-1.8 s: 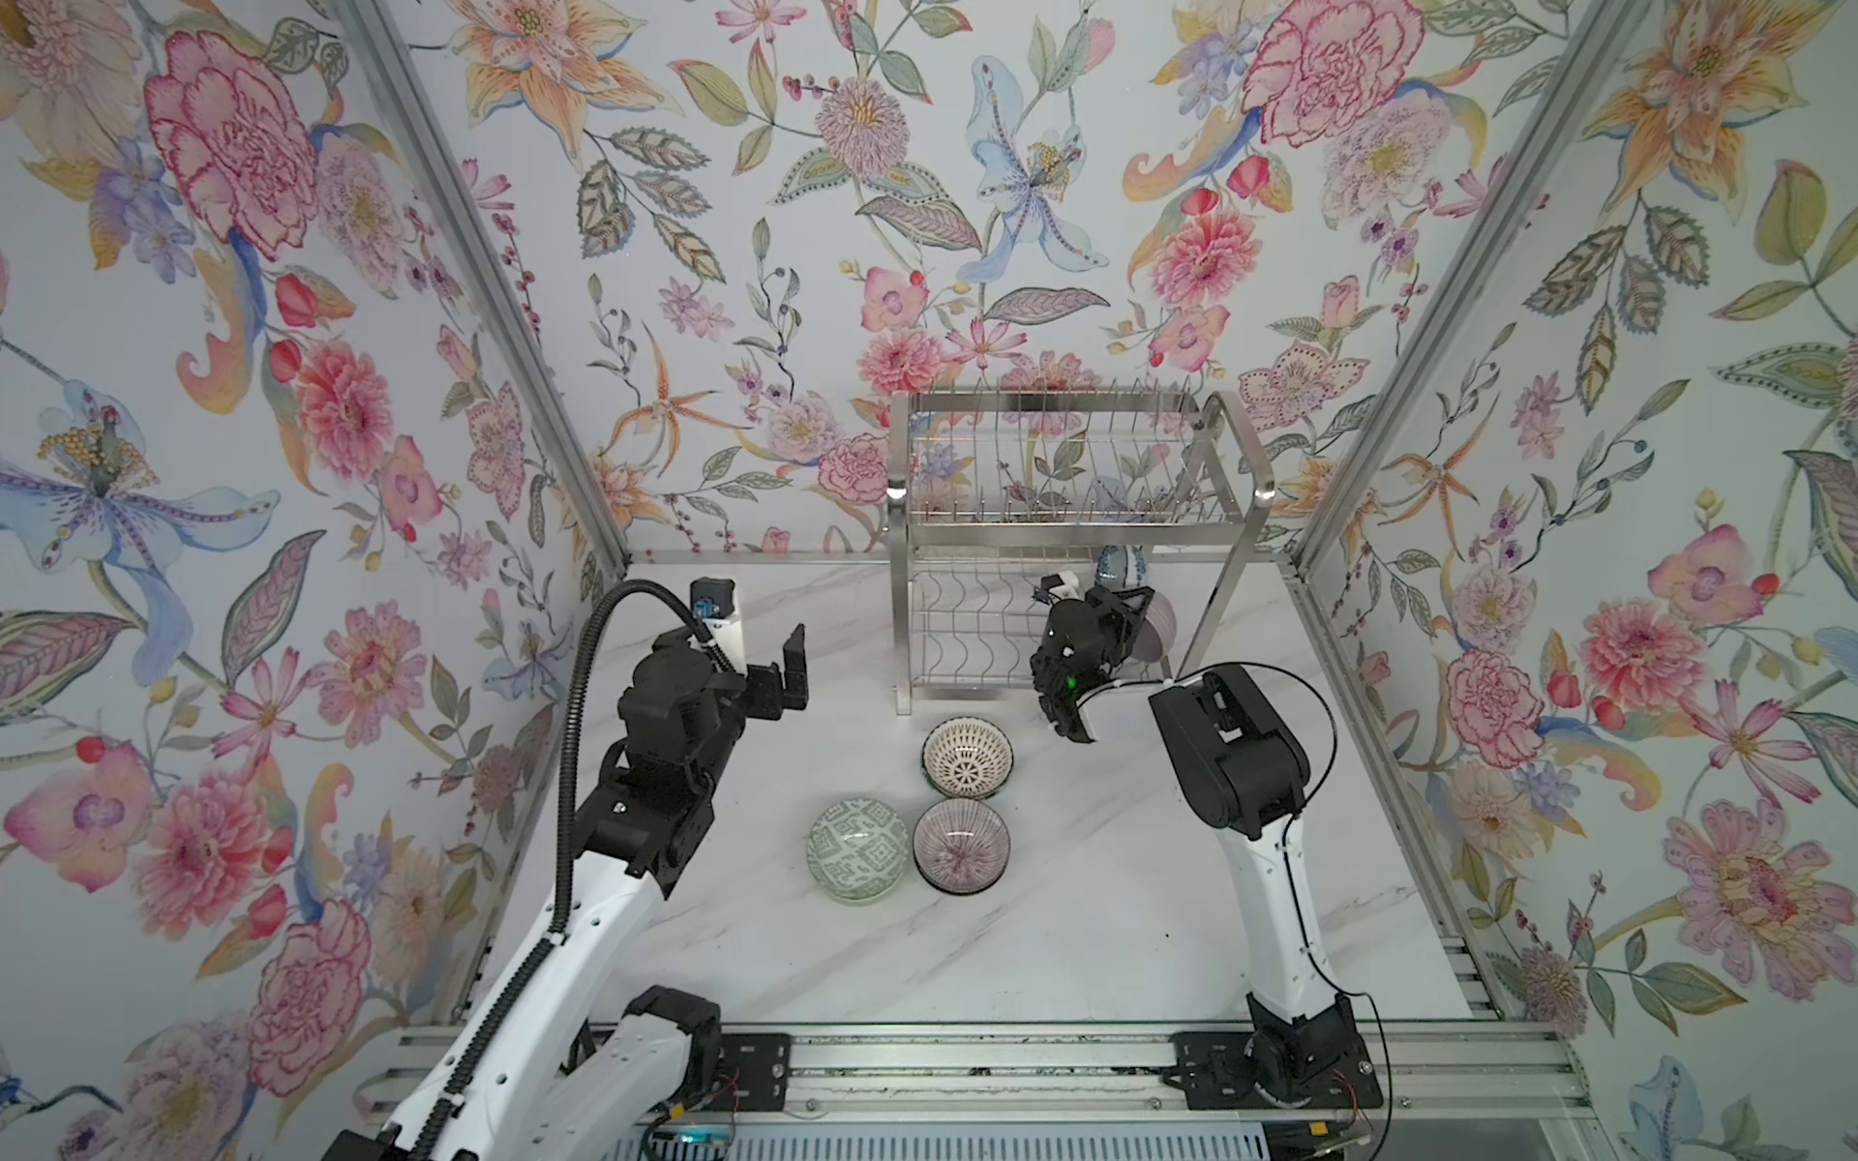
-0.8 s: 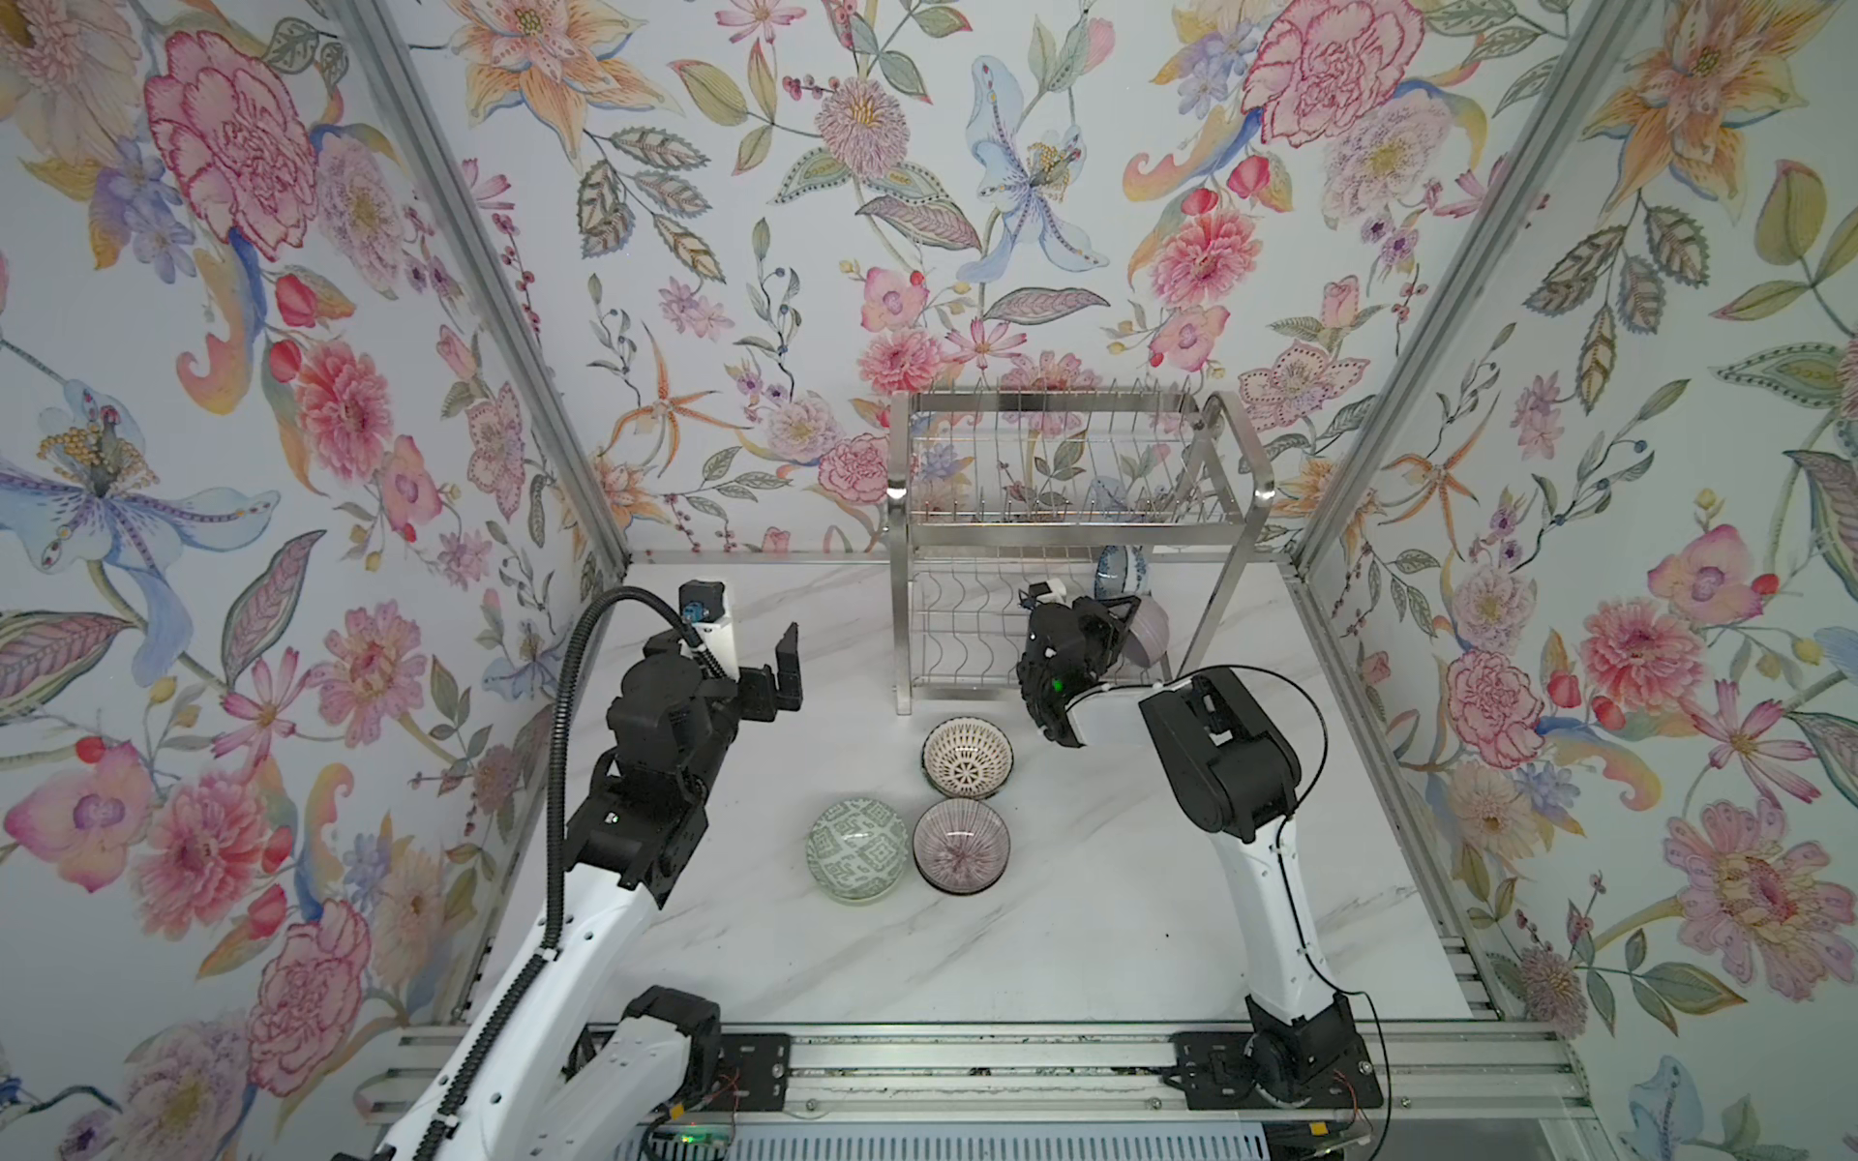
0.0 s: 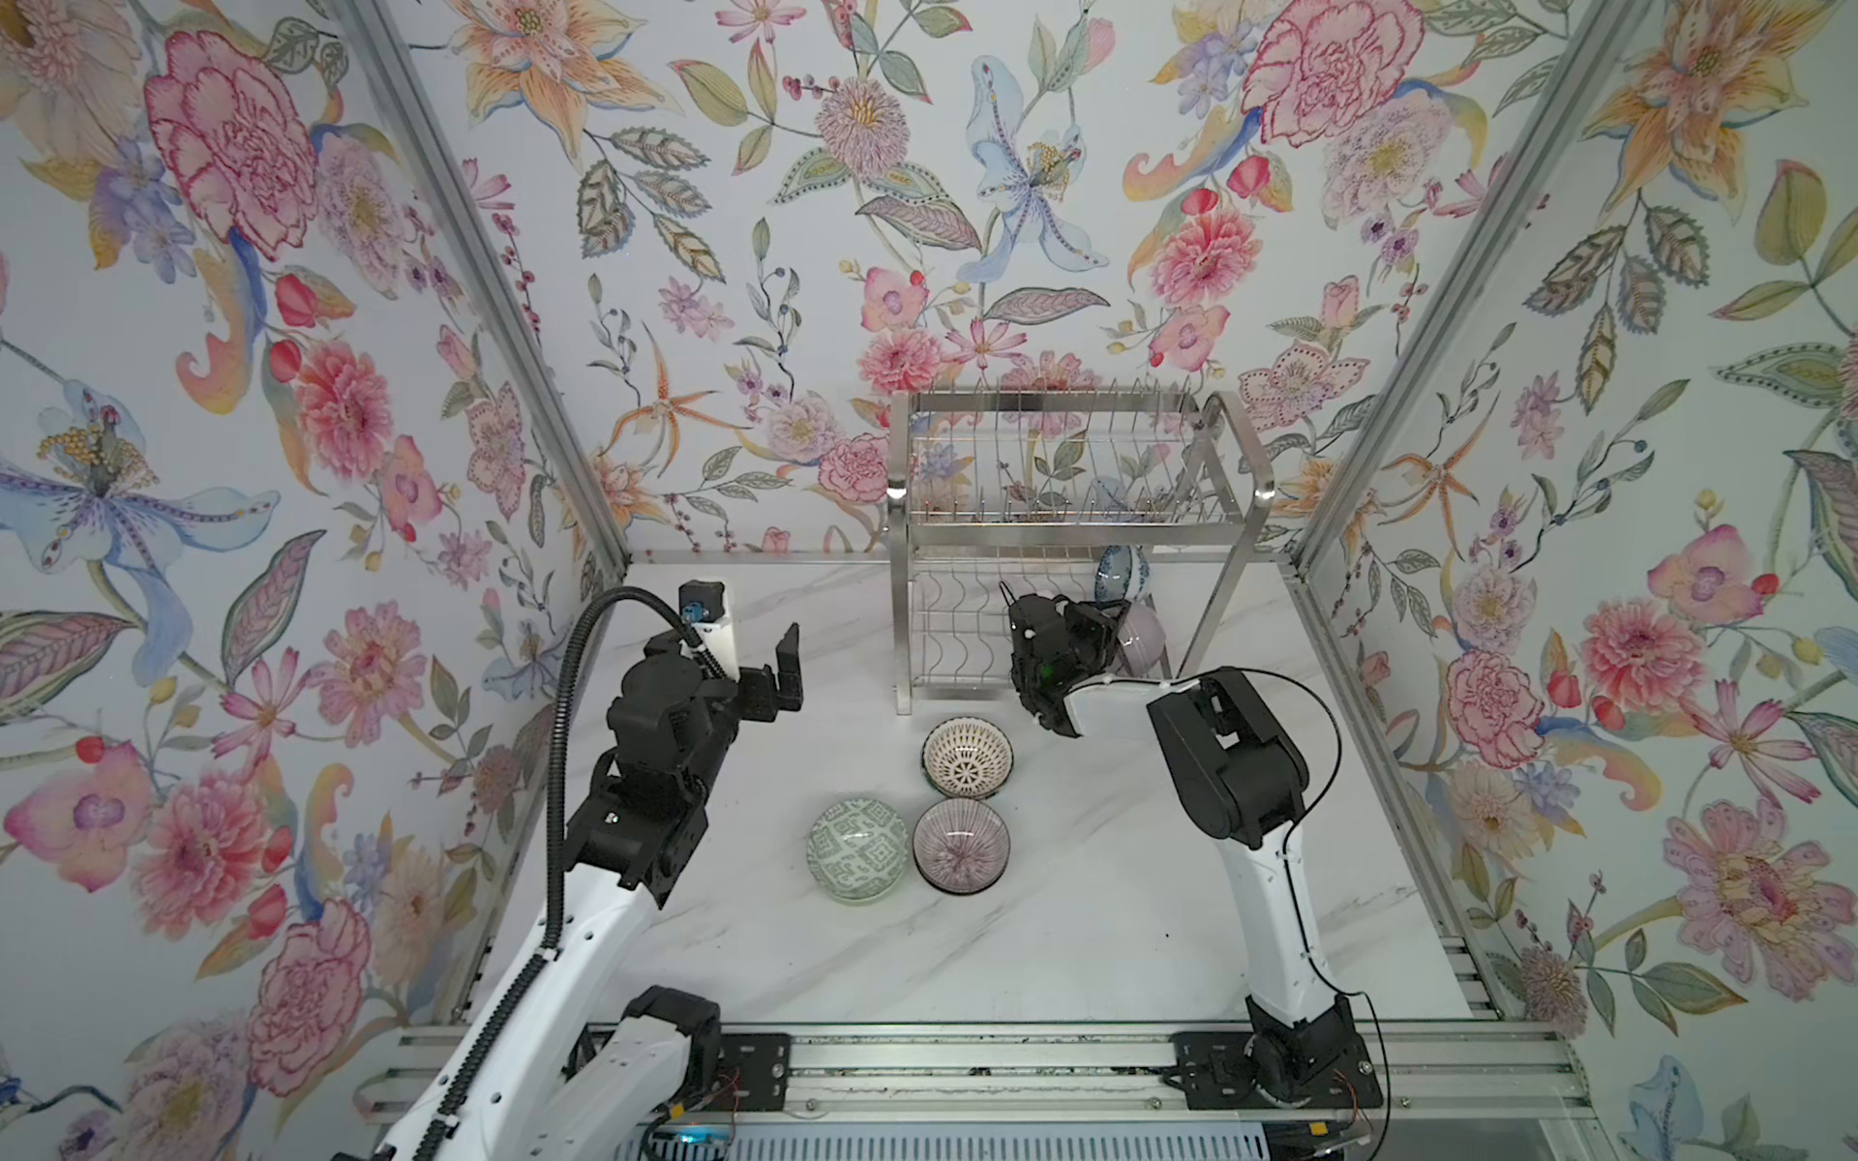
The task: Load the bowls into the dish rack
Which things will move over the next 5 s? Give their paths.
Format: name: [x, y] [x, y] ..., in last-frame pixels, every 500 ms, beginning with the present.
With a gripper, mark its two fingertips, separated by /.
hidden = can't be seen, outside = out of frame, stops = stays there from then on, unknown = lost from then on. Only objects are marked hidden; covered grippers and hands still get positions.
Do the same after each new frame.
robot's left gripper: [706, 621]/[795, 629] [713, 622]/[801, 631] [716, 623]/[803, 633] [720, 625]/[806, 634] [743, 624]/[828, 636] [793, 647]/[871, 661] [858, 655]/[931, 674] [888, 689]/[954, 706] [912, 725]/[942, 735] [925, 734]/[940, 739] [927, 742]/[937, 745]
robot's right gripper: [1124, 621]/[1127, 603] [1135, 615]/[1140, 592] [1134, 615]/[1145, 581] [1090, 631]/[1116, 577] [1052, 652]/[1089, 596] [1033, 673]/[1097, 624] [1066, 664]/[1139, 638] [1111, 675]/[1189, 659] [1123, 673]/[1203, 659] stops

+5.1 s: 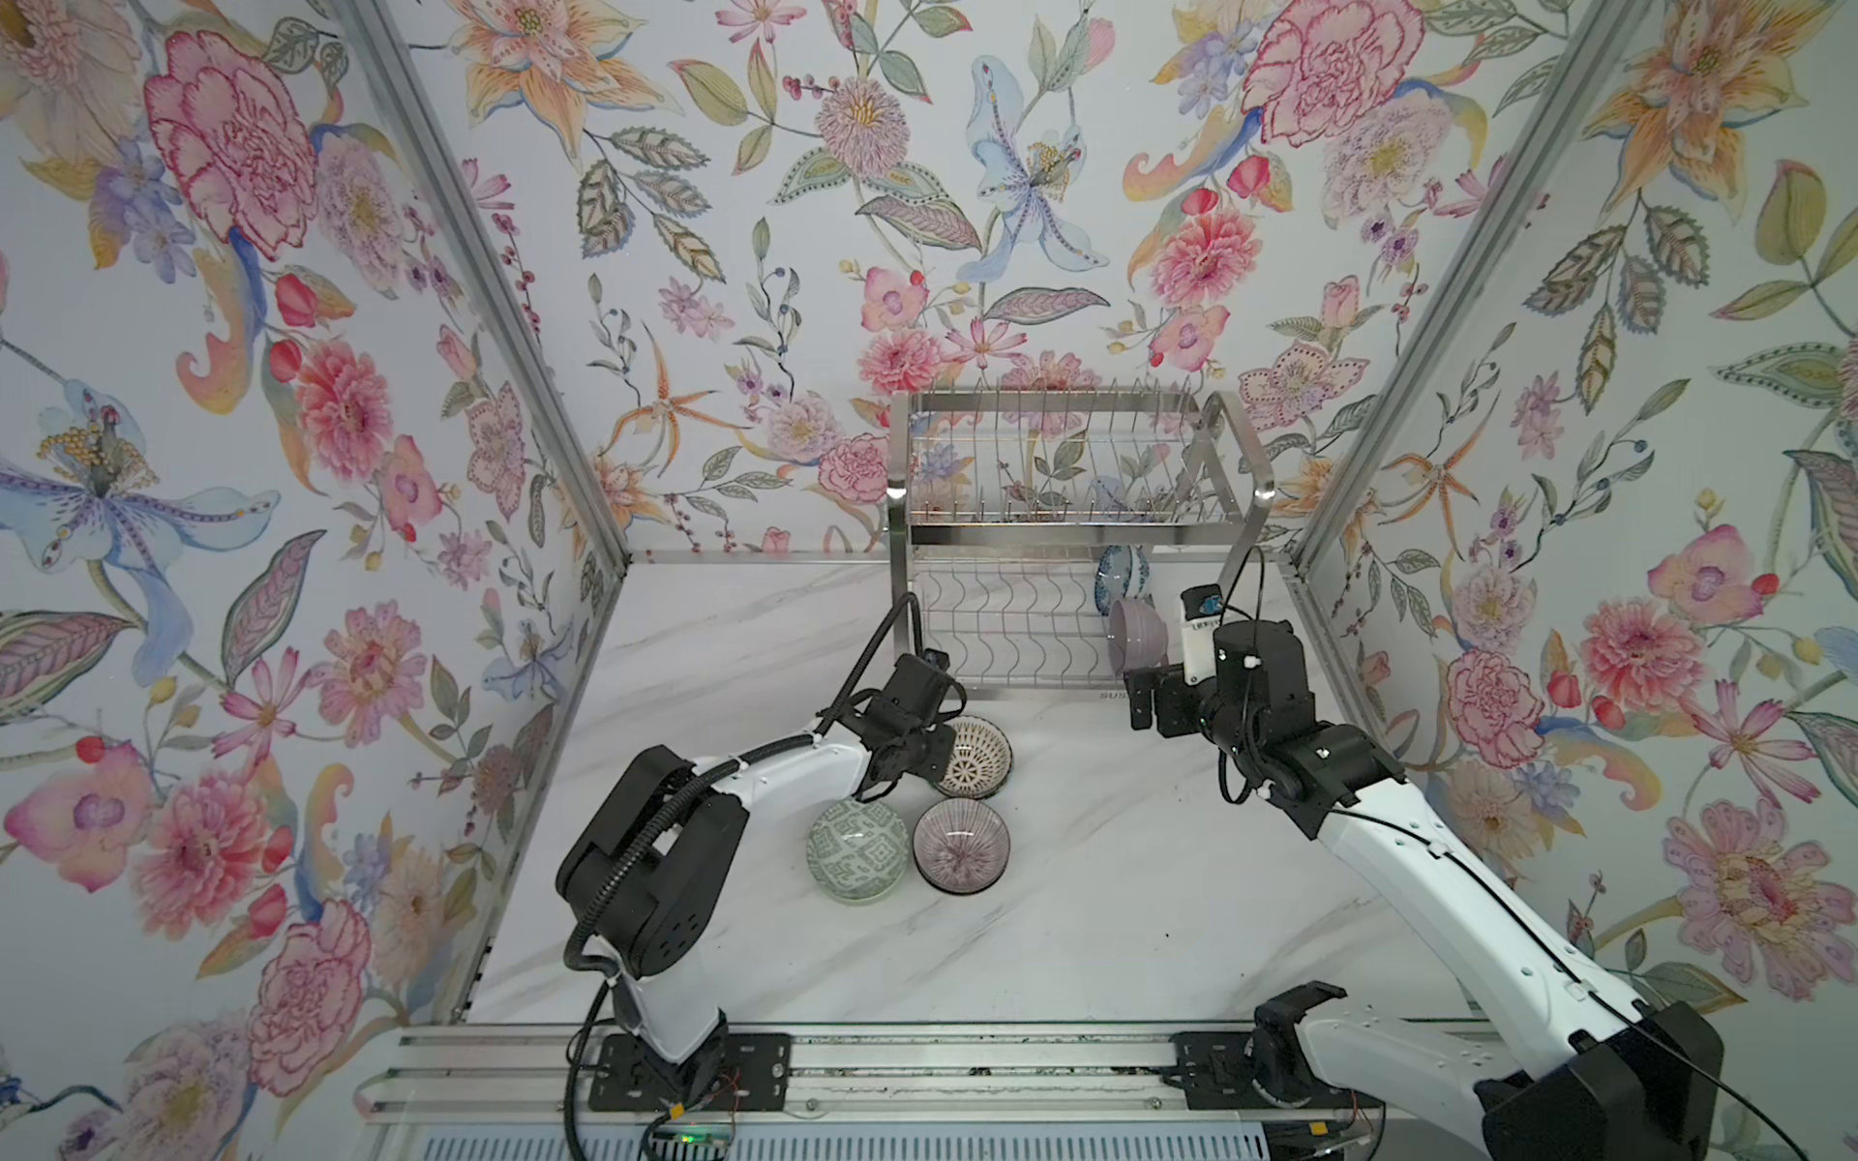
brown and white patterned bowl: [967, 758] [970, 755] [970, 752] [967, 700] [961, 647] [1002, 644] [1011, 651] [1013, 662] [1025, 666] [1039, 667] [1056, 633]
robot's left gripper: [927, 742]/[936, 745] [935, 734]/[939, 736] [936, 731]/[940, 733] [927, 678]/[931, 680] [918, 633]/[923, 634] [961, 632]/[966, 634] [966, 631]/[972, 632] [935, 624]/[982, 636] [795, 602]/[886, 612] [770, 623]/[858, 633] [771, 624]/[857, 635]
robot's right gripper: [1128, 675]/[1208, 662] [1126, 678]/[1205, 665] [1126, 678]/[1205, 666] [1117, 681]/[1194, 668] [1051, 657]/[1119, 636] [1018, 650]/[1066, 641] [1043, 637]/[1048, 636] [1041, 645]/[1048, 644] [1072, 654]/[1078, 650] [1073, 640]/[1077, 635] [1062, 598]/[1065, 593]

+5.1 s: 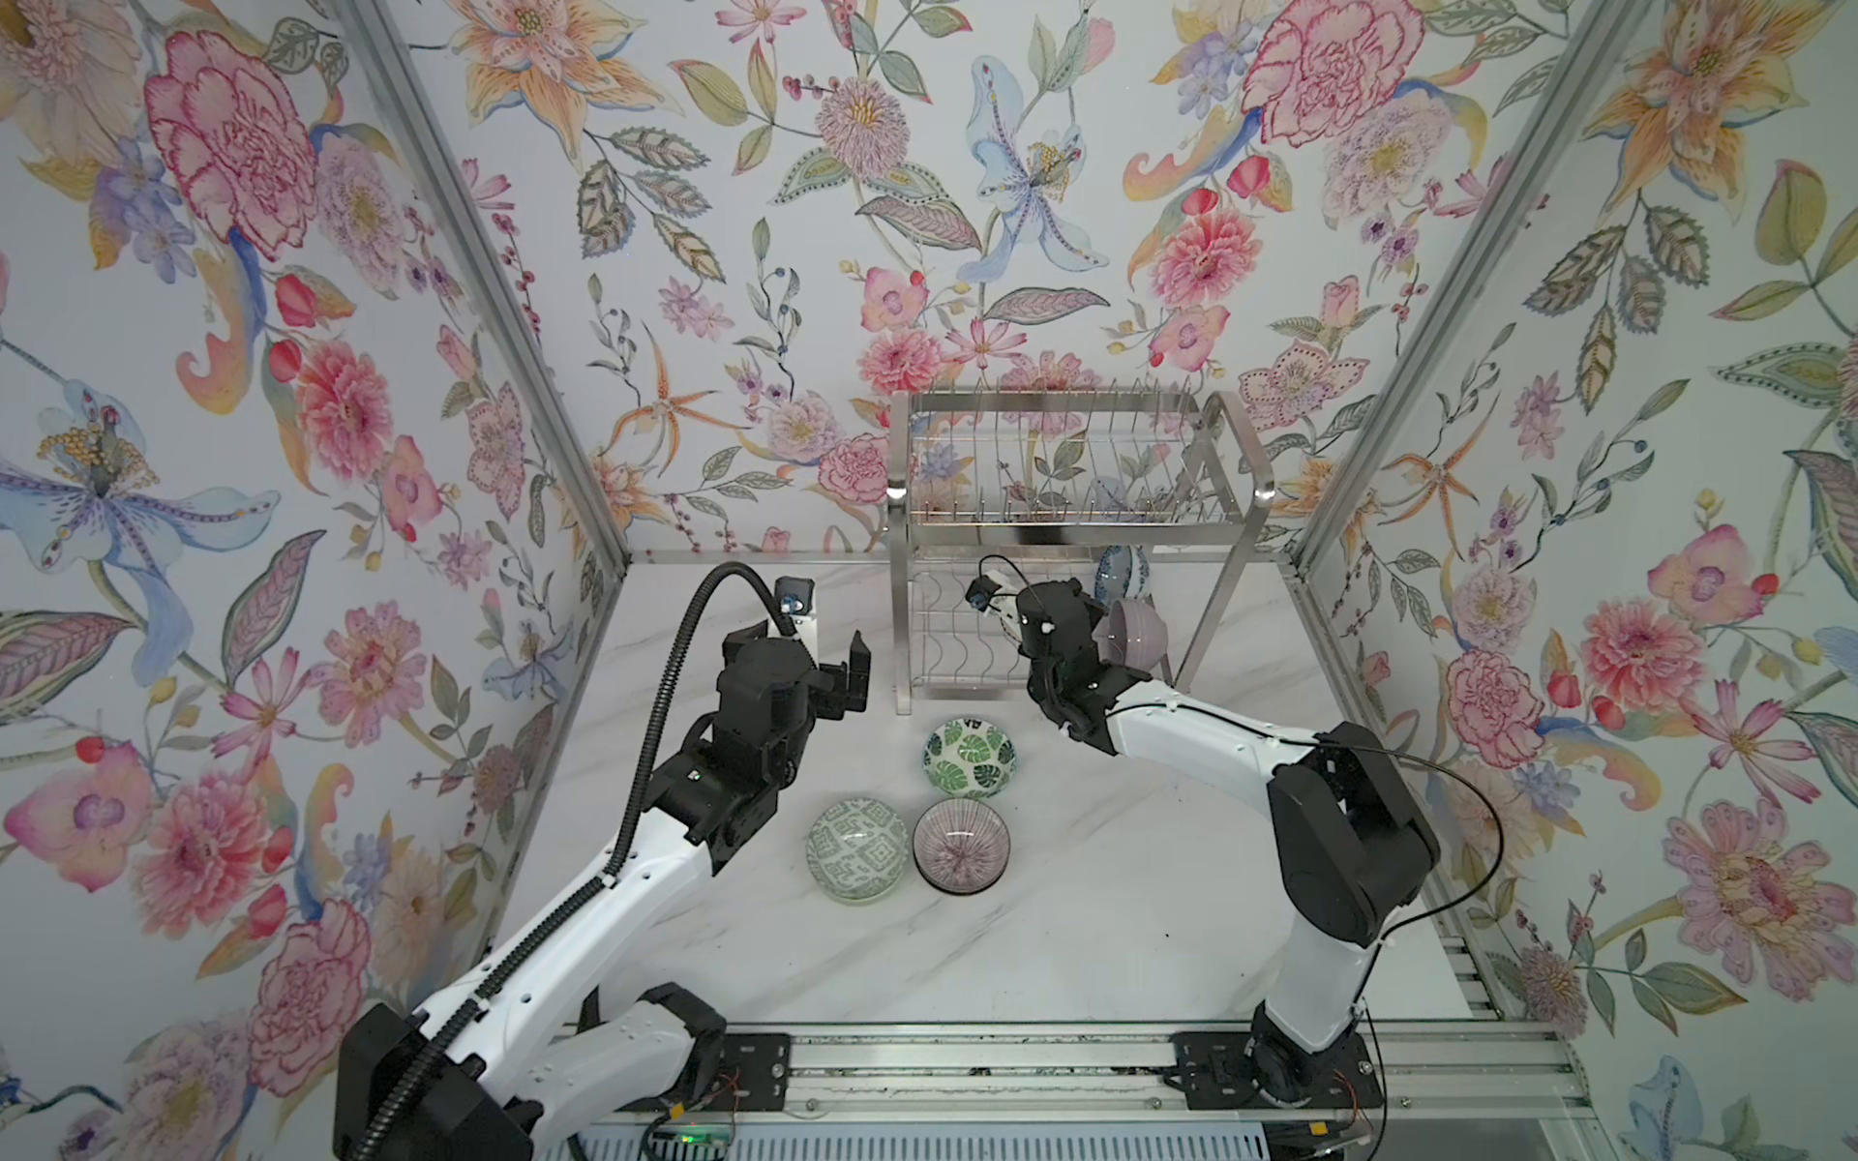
brown and white patterned bowl: [1060, 624] [1065, 592] [1065, 578] stops
robot's right gripper: [1063, 590]/[1066, 585] [1069, 568]/[1071, 563] [1072, 546]/[1074, 542] [1081, 529]/[1083, 526] [1088, 536]/[1090, 532] [1085, 543]/[1086, 539] [1085, 545]/[1087, 541] [1084, 546]/[1086, 542] [1083, 548]/[1086, 542] [1066, 550]/[1070, 540] [1056, 562]/[1072, 532]

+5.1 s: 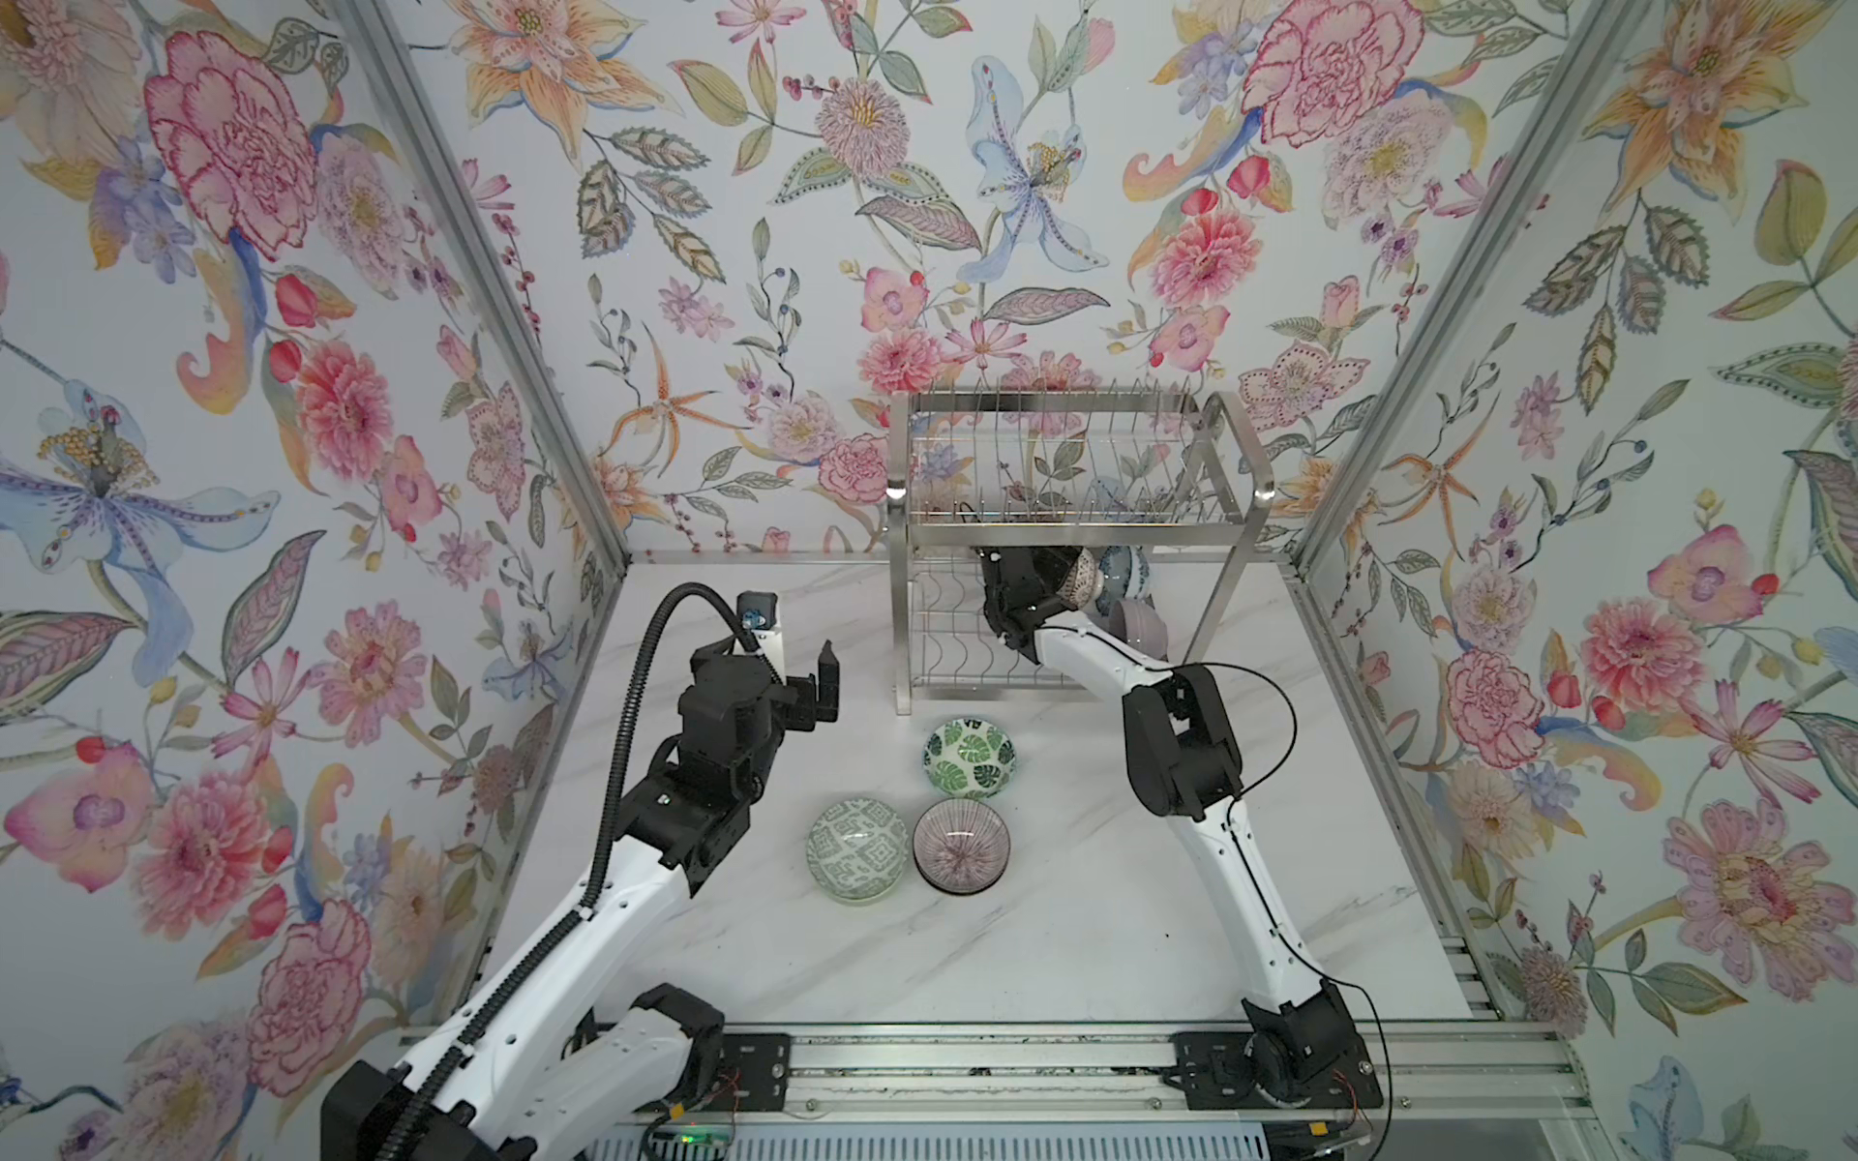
pale green geometric patterned bowl: [856, 848] [856, 848] [856, 848] [856, 848] [856, 848] [856, 848] [856, 848] [856, 848] [859, 845] [859, 840] [861, 800]
robot's left gripper: [740, 638]/[827, 646] [743, 639]/[830, 647] [745, 641]/[832, 650] [764, 646]/[847, 659] [783, 675]/[861, 690] [793, 749]/[868, 764] [788, 806]/[863, 813] [793, 836]/[842, 837] [813, 838]/[822, 839] [813, 832]/[817, 832] [816, 796]/[820, 796]
robot's right gripper: [1052, 570]/[1074, 528] [1028, 588]/[1053, 536] [1027, 606]/[1052, 551] [1017, 659]/[1049, 600] [1048, 671]/[1120, 619] [1068, 683]/[1142, 648] stops

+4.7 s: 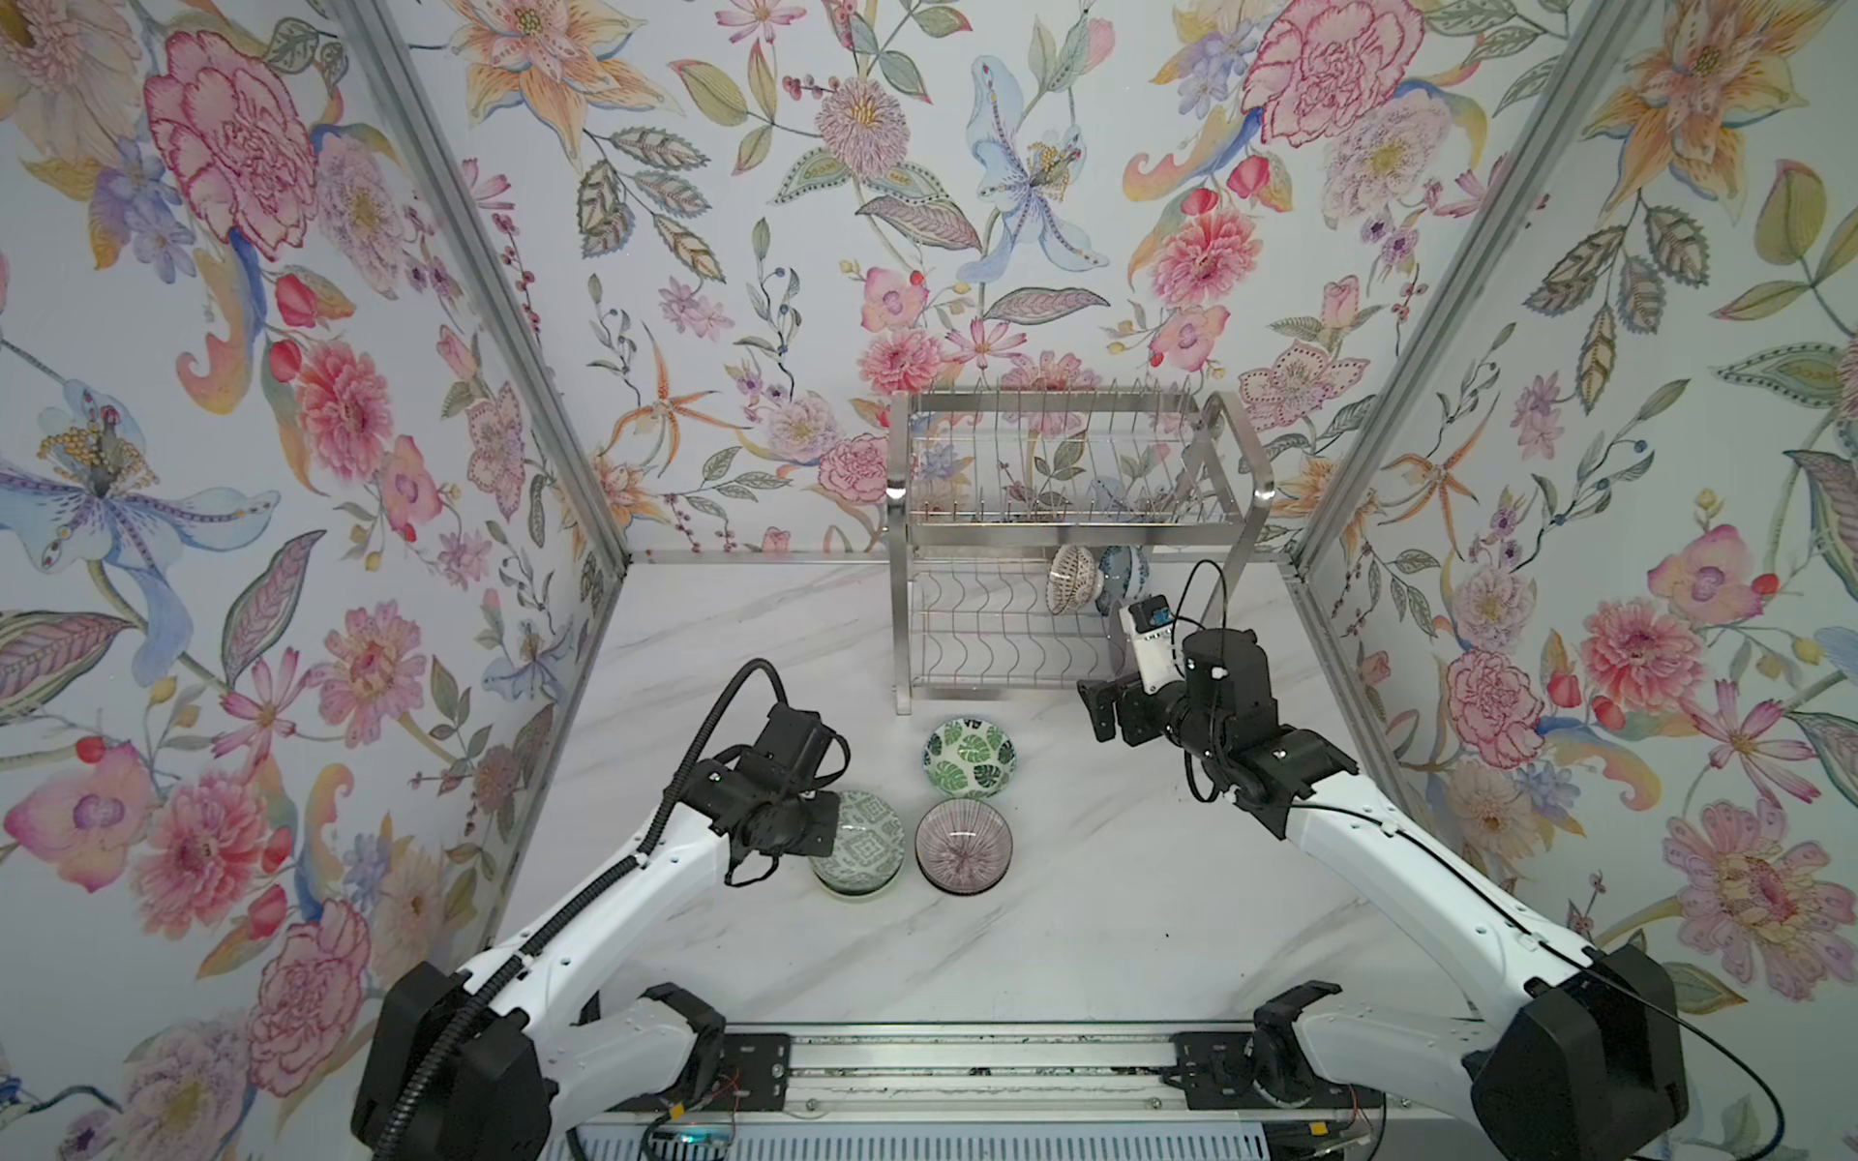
pale green geometric patterned bowl: [856, 839] [864, 775] [923, 734] [965, 680] [1002, 659] [1018, 661] [1021, 664] [1029, 670] [1037, 676] [1045, 682] [1074, 670]
robot's left gripper: [811, 825]/[815, 825] [820, 762]/[824, 762] [879, 707]/[883, 709] [929, 652]/[933, 654] [965, 632]/[969, 633] [981, 637]/[985, 639] [982, 638]/[986, 639] [982, 631]/[986, 632] [988, 628]/[993, 630] [930, 605]/[1006, 638] [819, 608]/[903, 629]
robot's right gripper: [1081, 686]/[1152, 660] [1083, 683]/[1153, 657] [1081, 673]/[1150, 647] [1071, 660]/[1137, 638] [1036, 656]/[1094, 644] [1044, 643]/[1065, 641] [1047, 641]/[1065, 640] [1046, 646]/[1063, 645] [1061, 650]/[1066, 650] [1079, 669]/[1084, 668] [1110, 640]/[1114, 637]

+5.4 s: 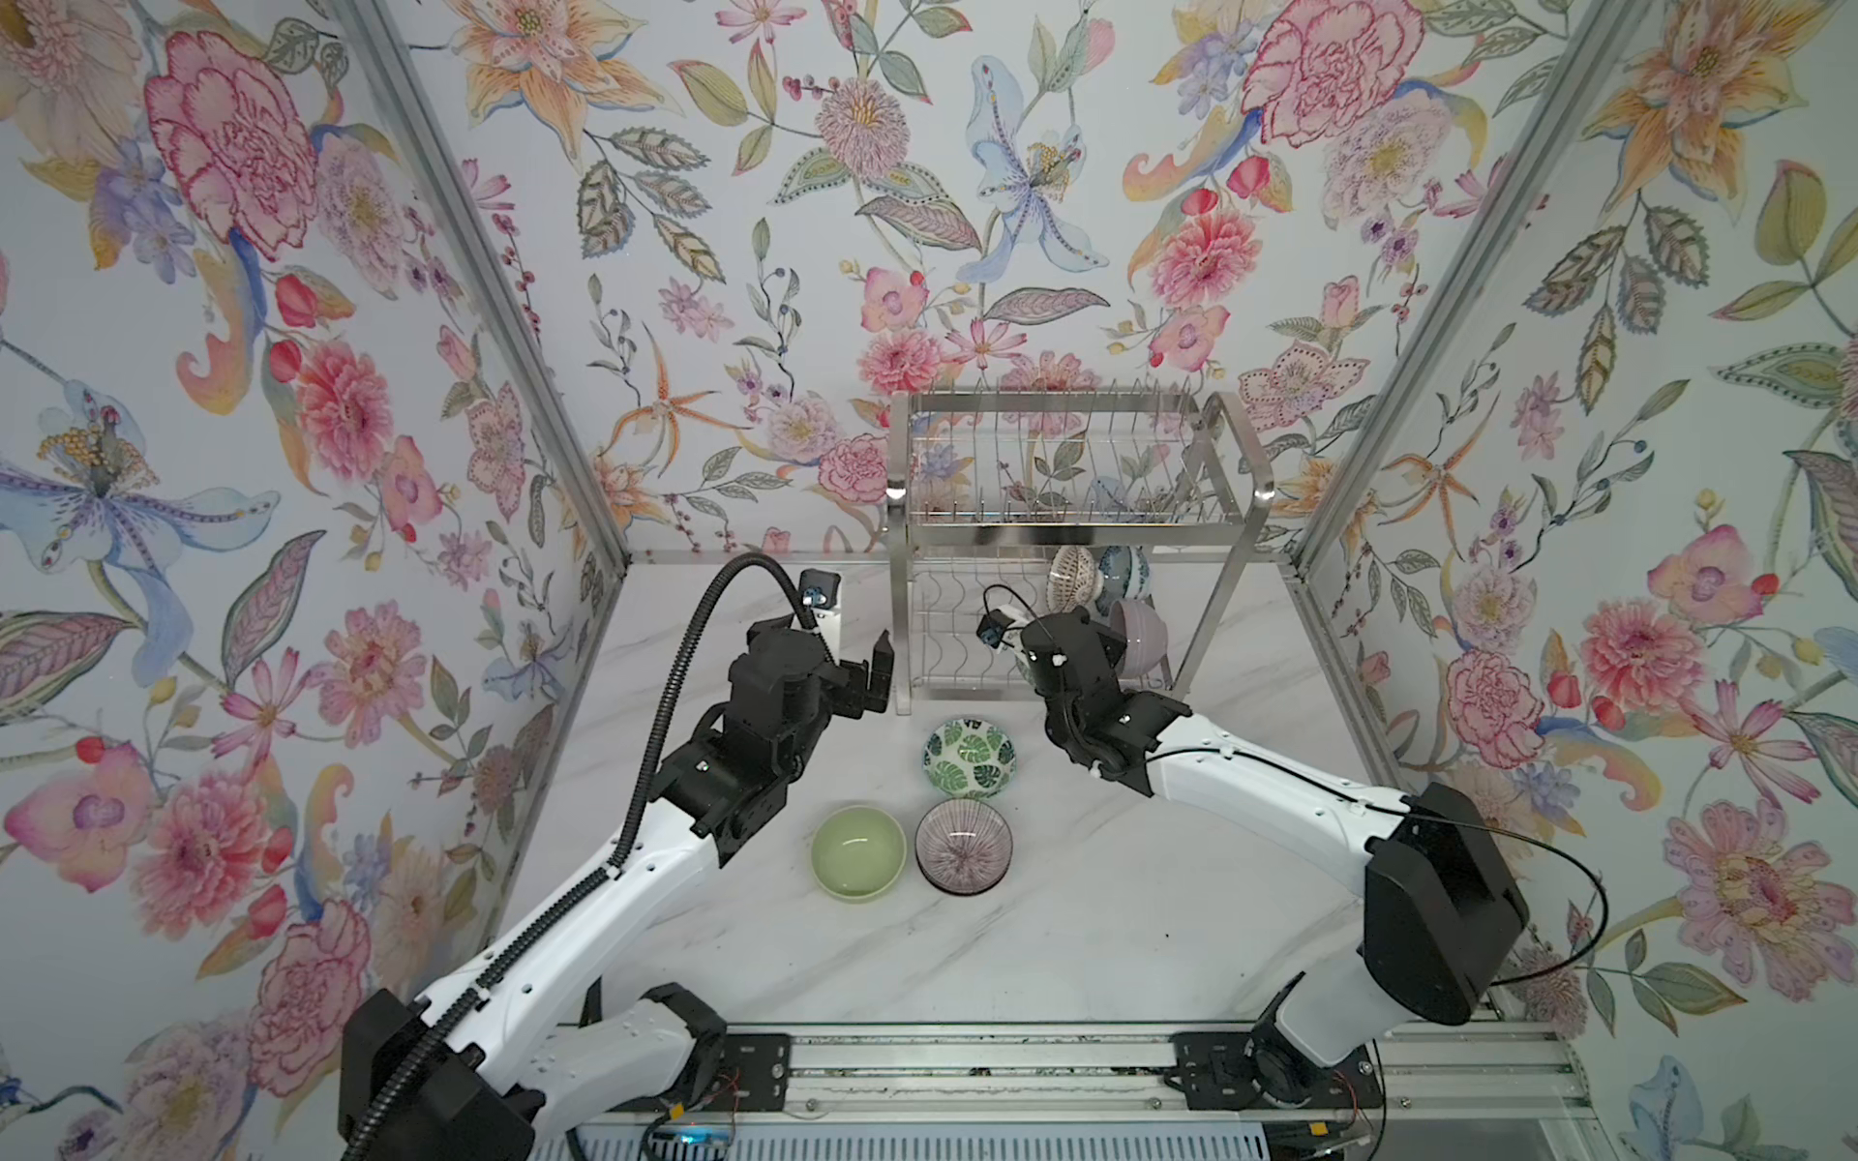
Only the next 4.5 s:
pale green geometric patterned bowl: [1063, 659] [1074, 641] [1085, 634] stops
robot's left gripper: [799, 618]/[884, 636] [771, 635]/[856, 650] [751, 645]/[836, 657] [745, 647]/[831, 659] stops

